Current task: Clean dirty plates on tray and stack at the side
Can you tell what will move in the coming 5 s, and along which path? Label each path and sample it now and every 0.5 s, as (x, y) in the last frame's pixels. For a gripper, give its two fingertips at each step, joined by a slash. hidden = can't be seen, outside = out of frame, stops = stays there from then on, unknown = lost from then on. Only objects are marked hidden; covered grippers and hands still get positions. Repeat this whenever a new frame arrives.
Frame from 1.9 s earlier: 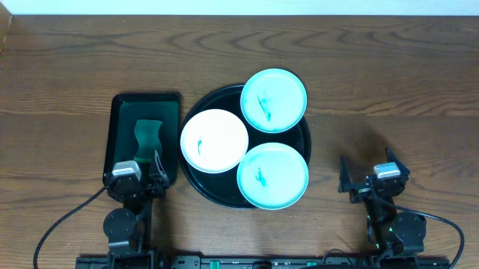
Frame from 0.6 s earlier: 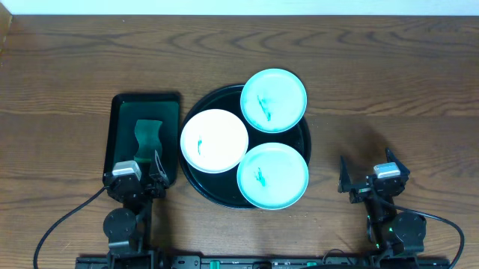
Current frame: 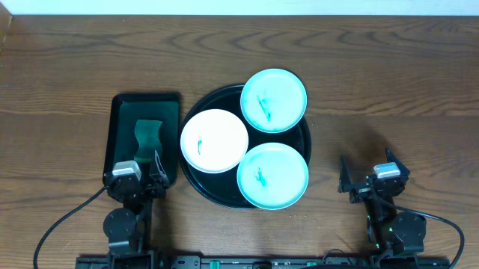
robot's left gripper: (125, 155)/(154, 151) (125, 155)/(154, 151) (125, 155)/(154, 151) (114, 131)/(145, 126) (115, 108)/(147, 103) (119, 107)/(150, 102) (116, 117)/(145, 110) (121, 124)/(148, 117) (121, 123)/(148, 116) (122, 126)/(148, 119) (145, 139)/(163, 136)
robot's right gripper: (342, 156)/(384, 149) (342, 156)/(384, 149) (342, 155)/(384, 147) (341, 144)/(383, 133) (323, 97)/(359, 84) (307, 81)/(336, 74) (246, 108)/(265, 105) (245, 129)/(252, 128) (245, 132)/(250, 132) (245, 133)/(245, 133) (245, 133)/(245, 133)

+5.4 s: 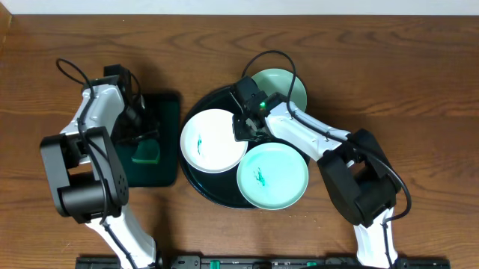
green sponge: (147, 143) (142, 136) (138, 130) (140, 130) (142, 131) (170, 128) (198, 145) (215, 143) (216, 144) (218, 144) (214, 142)
robot's left gripper: (139, 143)/(157, 138) (149, 146)/(154, 144) (143, 132)/(145, 131) (141, 121)/(143, 120) (143, 121)/(145, 120) (169, 117)/(171, 117) (197, 143)/(199, 143) (222, 140)/(224, 140) (198, 139)/(200, 138) (222, 140)/(224, 140) (204, 142)/(206, 141)

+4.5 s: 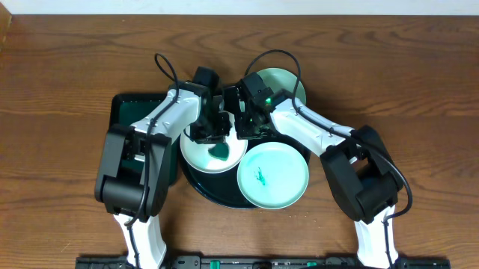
white plate: (214, 140) (214, 140) (214, 140) (214, 140) (214, 140) (227, 127) (232, 110) (228, 113) (239, 106) (322, 86) (352, 106)
green sponge: (218, 144) (214, 142) (210, 140) (180, 128) (150, 116) (140, 116) (139, 117) (139, 115) (140, 114) (146, 115) (147, 111)
robot's left gripper: (222, 140)/(224, 140) (204, 142)/(206, 141) (209, 137)/(211, 137) (208, 134)/(210, 133) (148, 103)/(150, 102) (136, 108)/(138, 107) (136, 108)/(138, 107) (136, 108)/(138, 107) (136, 106)/(138, 105) (144, 108)/(147, 107) (144, 102)/(146, 101)
robot's right gripper: (244, 132)/(244, 132) (244, 132)/(244, 132) (244, 132)/(244, 132) (244, 132)/(244, 132) (244, 133)/(244, 133) (254, 112)/(254, 112) (250, 103)/(250, 103) (246, 108)/(246, 108) (267, 100)/(267, 100) (367, 87)/(367, 87) (386, 114)/(386, 114)

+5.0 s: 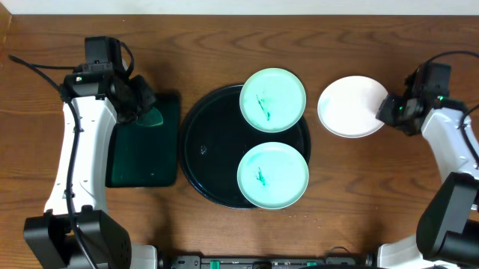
white plate: (352, 106) (347, 118) stops
mint green plate: (272, 176) (272, 176) (272, 176) (272, 176) (269, 176) (246, 162) (226, 149) (220, 148) stops
green sponge: (147, 111) (147, 103) (155, 107) (161, 111) (161, 111) (161, 111) (163, 113) (170, 115) (184, 122) (207, 145) (212, 149)
robot's left gripper: (144, 102)/(146, 101) (143, 94)/(145, 92) (150, 101)/(152, 100) (160, 101)/(162, 101) (160, 102)/(162, 101) (160, 102)/(162, 102) (160, 104)/(162, 103) (170, 106)/(172, 105) (185, 112)/(187, 112) (213, 141)/(215, 140) (217, 142)/(219, 141)
robot's right gripper: (386, 114)/(386, 114) (375, 125)/(384, 129) (341, 132)/(355, 137) (305, 162)/(316, 161) (300, 167)/(306, 166) (278, 154)/(278, 154) (255, 137)/(255, 137) (248, 139)/(254, 138) stops

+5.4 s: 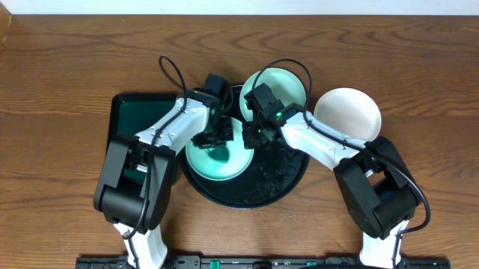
green sponge: (218, 146) (210, 147) (210, 134) (220, 146) (209, 144) (221, 148) (220, 146) (214, 141) (198, 129) (163, 119) (145, 120)
robot's left gripper: (219, 144)/(221, 144) (210, 143)/(213, 143) (206, 129)/(208, 129) (232, 145)/(234, 145) (199, 140)/(201, 140) (229, 149)/(231, 149) (205, 134)/(207, 134) (227, 147)/(229, 147) (195, 134)/(197, 133) (154, 105)/(156, 104) (137, 113)/(139, 112)
robot's right gripper: (252, 139)/(252, 139) (251, 139)/(251, 139) (251, 139)/(251, 139) (251, 138)/(251, 138) (251, 138)/(251, 138) (251, 138)/(251, 138) (251, 138)/(251, 138) (251, 138)/(251, 138) (251, 138)/(251, 138) (254, 139)/(254, 139) (254, 128)/(255, 127)

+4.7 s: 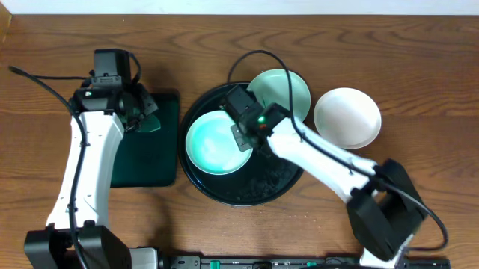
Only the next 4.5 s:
mint green plate: (219, 143) (219, 143) (219, 143) (221, 139) (232, 123) (236, 113) (227, 127) (283, 93) (343, 100) (350, 112)
robot's right gripper: (253, 129)/(253, 129) (263, 125)/(268, 125) (250, 139)/(258, 138) (251, 141)/(251, 141) (265, 114)/(265, 114) (262, 104)/(262, 104) (252, 116)/(252, 116) (310, 88)/(310, 88) (390, 113)/(390, 113) (374, 117)/(382, 122)

